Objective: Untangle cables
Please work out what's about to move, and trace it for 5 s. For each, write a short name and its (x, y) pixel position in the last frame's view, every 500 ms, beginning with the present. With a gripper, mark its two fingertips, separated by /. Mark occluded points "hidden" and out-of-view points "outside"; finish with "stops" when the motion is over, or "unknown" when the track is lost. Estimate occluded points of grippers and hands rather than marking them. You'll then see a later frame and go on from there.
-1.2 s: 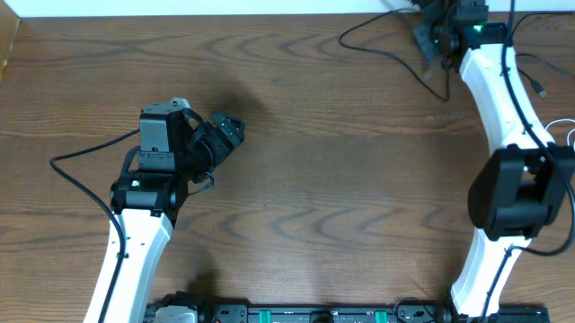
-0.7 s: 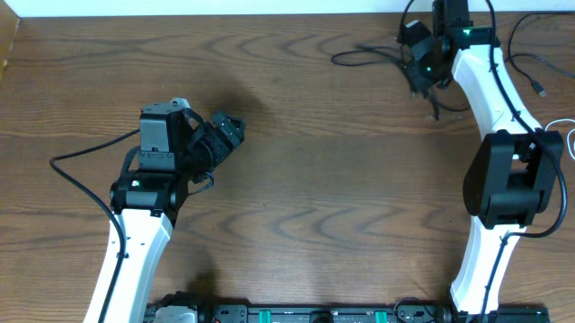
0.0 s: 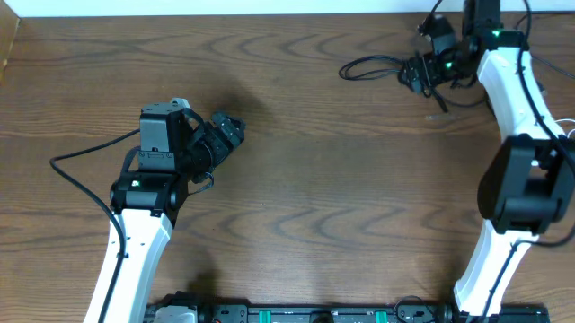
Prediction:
robot's right gripper: (402, 75)/(437, 63) (444, 24)/(496, 15) (495, 11)/(563, 17) (523, 75)/outside (506, 189)/outside (497, 206)/(572, 212) (476, 210)/(543, 215) (473, 229)/(539, 231) (471, 225)/(535, 228) (462, 175)/(523, 176) (448, 166)/(503, 167)

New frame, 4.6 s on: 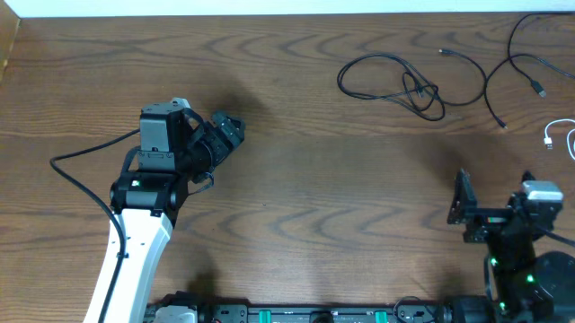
robot's left gripper: (216, 148)/(243, 122) (216, 148)/(243, 122) (216, 148)/(243, 122) (216, 148)/(243, 122) (216, 148)/(243, 122) (216, 148)/(243, 123) (189, 163)/(222, 140) (167, 183)/(203, 170) (178, 182)/(217, 180) (177, 180)/(221, 183) (181, 180)/(225, 185)
robot's right gripper: (459, 172)/(519, 173) (447, 167)/(502, 168) (442, 173)/(491, 176) (446, 177)/(494, 184) stops

